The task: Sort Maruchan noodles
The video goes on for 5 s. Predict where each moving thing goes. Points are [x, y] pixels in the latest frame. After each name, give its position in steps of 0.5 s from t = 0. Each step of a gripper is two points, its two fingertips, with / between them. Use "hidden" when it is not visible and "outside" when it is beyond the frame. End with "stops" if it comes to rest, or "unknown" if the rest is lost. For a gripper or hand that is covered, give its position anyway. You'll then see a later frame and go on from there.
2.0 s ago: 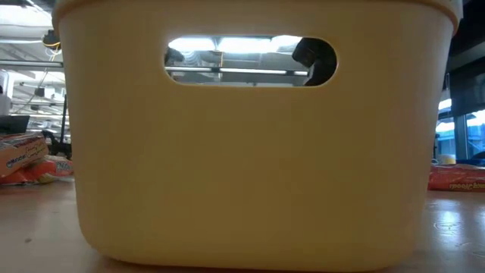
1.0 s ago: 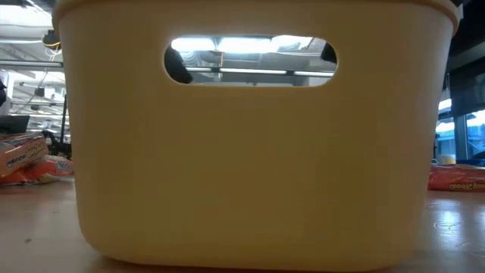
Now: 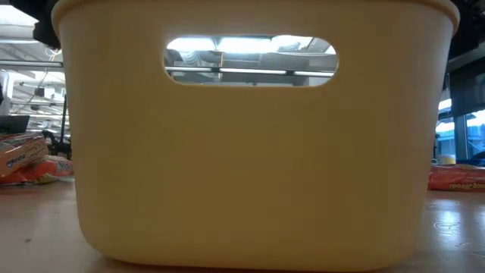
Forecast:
left gripper: [114, 99]/[136, 99] [123, 105]/[146, 105] [125, 109]/[148, 109] [125, 107]/[148, 107] [122, 108]/[145, 108] [114, 114]/[136, 114] [114, 114]/[136, 114] [117, 114]/[140, 114] [158, 112]/[179, 110] [199, 111]/[219, 106] [244, 114]/[264, 106]
right gripper: [371, 129]/[398, 133] [371, 154]/[401, 158] [362, 171]/[396, 175] [360, 177]/[388, 181] [361, 179]/[385, 182] [364, 180]/[383, 182] [364, 180]/[383, 182] [368, 178]/[386, 180] [382, 171]/[400, 174] [397, 165]/[414, 168] [409, 158]/[426, 162]

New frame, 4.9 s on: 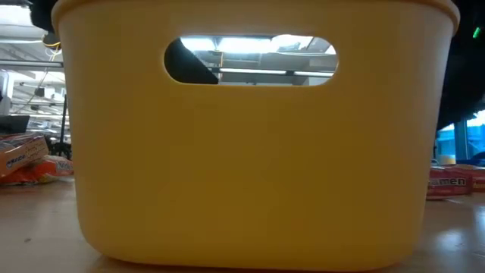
pink and green lime ramen packet: [432, 183] [432, 183] [432, 183] [432, 183] [425, 182] [414, 180] [407, 177] hidden hidden hidden hidden
left gripper: [231, 110]/[250, 102] [294, 129]/[320, 121] [334, 151]/[361, 143] [347, 172]/[374, 166] [354, 183]/[375, 177] [361, 185]/[376, 181] [363, 186]/[378, 182] [358, 177]/[373, 173] [352, 166]/[367, 163] [345, 155]/[360, 152] [337, 148]/[352, 144]
right gripper: [409, 159]/[424, 163] [409, 153]/[434, 156] [412, 150]/[439, 153] [431, 163]/[460, 173] [431, 170]/[447, 186] [424, 176]/[433, 195] [419, 178]/[428, 194] [409, 166]/[418, 181] [398, 151]/[406, 164] [386, 136]/[394, 148] [379, 133]/[386, 144]

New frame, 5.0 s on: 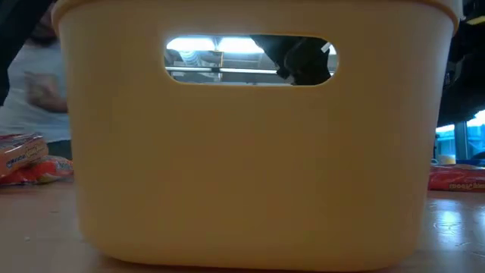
pink and green lime ramen packet: hidden hidden [341, 91] [341, 88] [313, 87] [285, 85] [256, 84] [252, 86] [248, 77] [236, 77] [189, 73]
left gripper: [337, 148]/[352, 144] [341, 129]/[360, 121] [356, 102]/[375, 95] [356, 83]/[375, 76] [312, 73]/[326, 64] [267, 62]/[276, 53] [234, 55]/[239, 46] [229, 72]/[254, 63] [212, 77]/[256, 74] [206, 77]/[243, 75] [176, 76]/[195, 73]
right gripper: [379, 133]/[386, 144] [368, 121]/[375, 134] [349, 95]/[356, 106] [345, 91]/[352, 102] [318, 89]/[325, 98] [291, 87]/[298, 93] [264, 86]/[271, 89] [260, 87]/[267, 92] [254, 75]/[258, 81] [258, 71]/[262, 76] [280, 72]/[281, 79]

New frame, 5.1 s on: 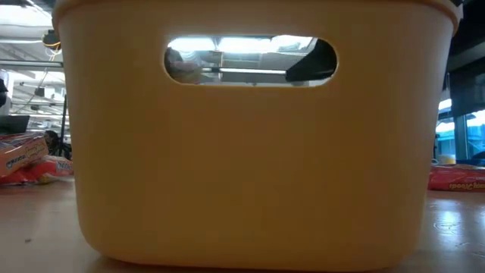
left gripper: [168, 76]/[182, 72] [125, 100]/[140, 100] [118, 126]/[133, 126] [117, 135]/[135, 135] [110, 129]/[140, 129] [120, 112]/[150, 112] [154, 118]/[183, 117] [192, 128]/[219, 124] [213, 151]/[243, 147] [225, 173]/[255, 169] [229, 181]/[256, 177]
right gripper: [286, 72]/[286, 80] [286, 72]/[286, 80] [286, 73]/[286, 80] [286, 73]/[286, 80] [286, 73]/[286, 80] [287, 73]/[286, 81] [292, 80]/[294, 87] [299, 88]/[303, 94] [313, 93]/[320, 100] [318, 96]/[326, 104] [318, 97]/[326, 105]

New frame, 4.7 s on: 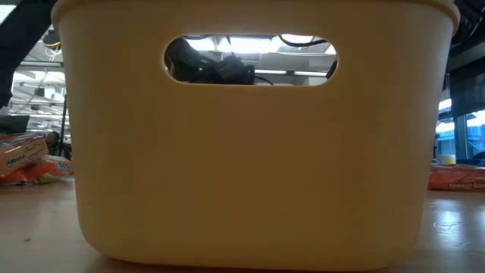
red and yellow Maruchan ramen packet: hidden hidden hidden hidden hidden hidden hidden hidden hidden [262, 91] [262, 51]
left gripper: [227, 180]/[258, 176] [230, 181]/[255, 177] [233, 182]/[252, 178] [236, 171]/[252, 167] [240, 153]/[255, 149] [244, 143]/[259, 139] [247, 140]/[262, 136] [249, 137]/[265, 133] [241, 121]/[261, 118] [217, 102]/[234, 102] [167, 92]/[177, 92]
right gripper: [318, 97]/[326, 105] [318, 97]/[326, 105] [318, 97]/[326, 105] [324, 99]/[333, 107] [333, 105]/[348, 113] [323, 112]/[342, 120] [297, 116]/[318, 126] [270, 120]/[293, 132] [263, 115]/[278, 124] [260, 96]/[266, 103] [256, 54]/[260, 61]

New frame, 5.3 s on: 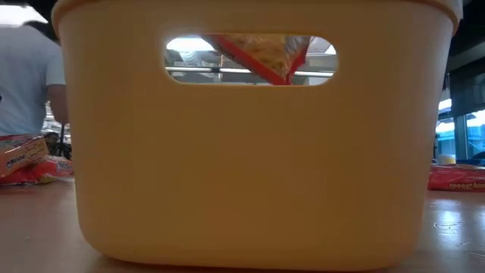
yellow plastic basket: [254, 130] [263, 130] [273, 130] [285, 129] [302, 129] [317, 134] [323, 136] [323, 136] [327, 137] [332, 138] [336, 138]
red and yellow Maruchan ramen packet: [259, 34] [256, 62] [255, 77] [257, 72] [259, 67] [271, 73] [264, 56] [277, 50] [289, 55] [301, 60] [308, 64]
left gripper: [133, 95]/[144, 87] [147, 107]/[153, 101] [159, 114]/[163, 110] [164, 115]/[168, 111] stops
right gripper: [254, 23]/[261, 29] [257, 64]/[263, 72] [259, 92]/[263, 101] [260, 94]/[264, 103] [263, 91]/[265, 101] [277, 99]/[279, 109] [269, 81]/[268, 89] [284, 74]/[281, 83] [295, 81]/[292, 89] [306, 88]/[302, 96] [315, 93]/[311, 102]

